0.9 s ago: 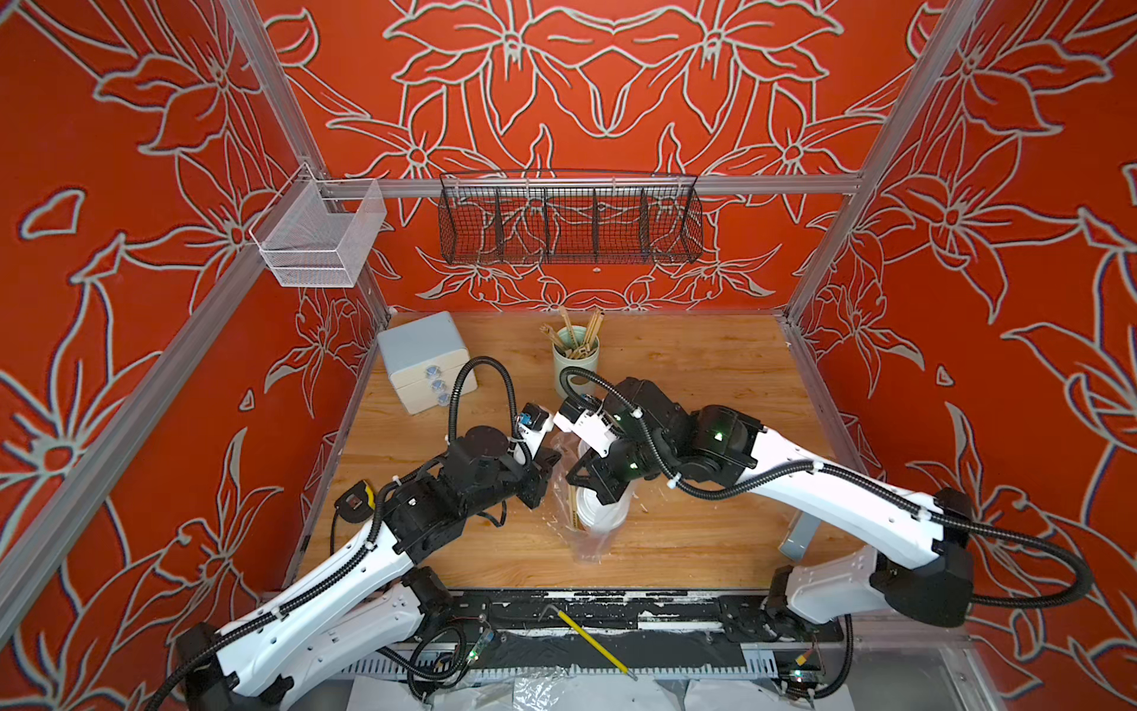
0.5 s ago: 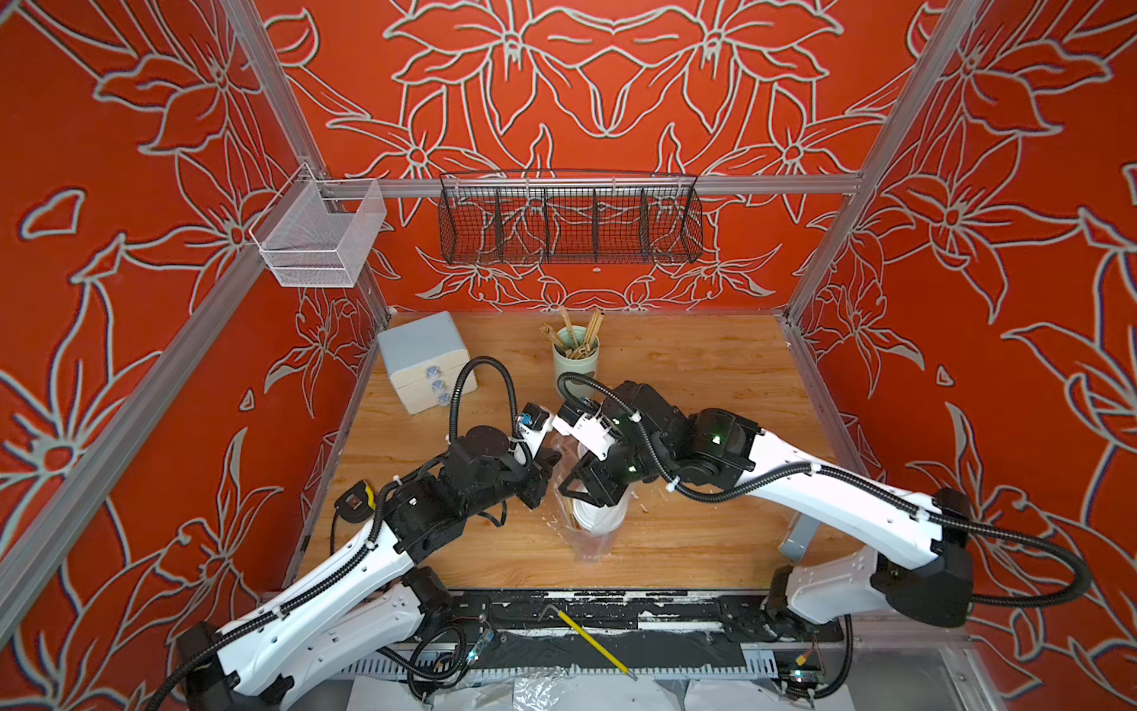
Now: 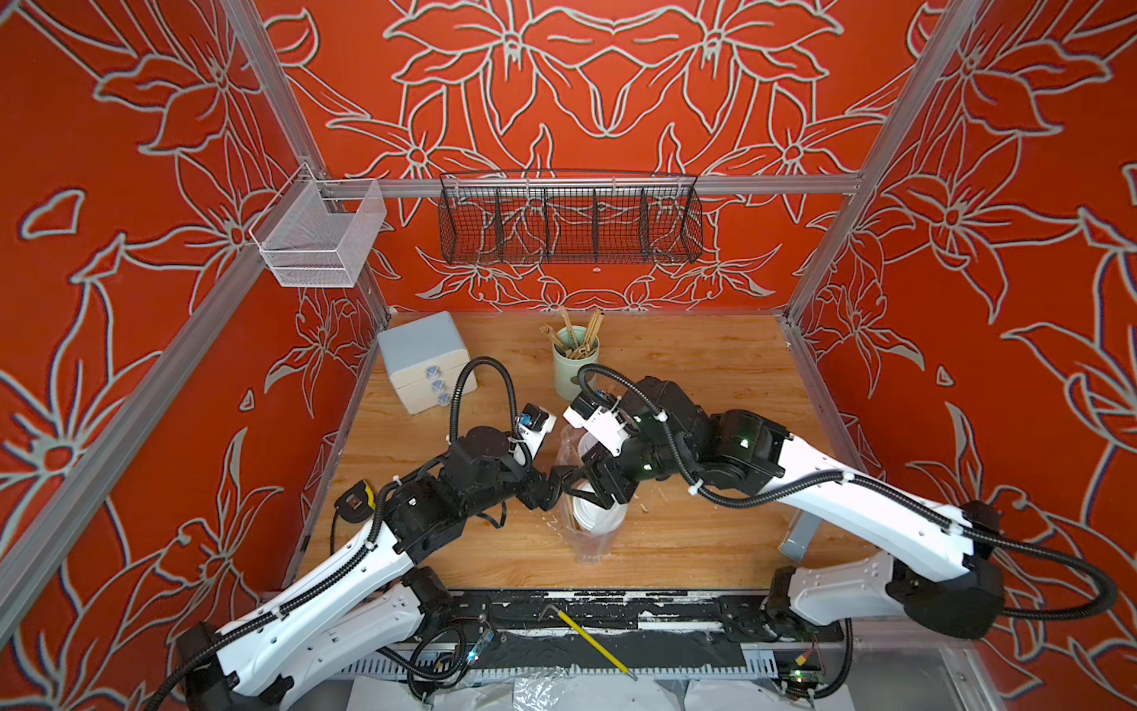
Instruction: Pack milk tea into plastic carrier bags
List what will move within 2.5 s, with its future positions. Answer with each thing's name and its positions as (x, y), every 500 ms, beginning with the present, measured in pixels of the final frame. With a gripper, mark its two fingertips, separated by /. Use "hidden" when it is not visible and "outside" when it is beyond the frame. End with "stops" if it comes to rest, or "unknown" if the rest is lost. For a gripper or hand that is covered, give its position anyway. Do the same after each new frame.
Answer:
left gripper: (565, 471)/(560, 485) (544, 431)/(538, 447) (511, 394)/(502, 406) (472, 408)/(472, 425) (476, 422)/(480, 446) (485, 425)/(487, 448)
right gripper: (563, 487)/(595, 503) (630, 430)/(651, 454) (694, 389)/(701, 418) (714, 411)/(712, 435) stops

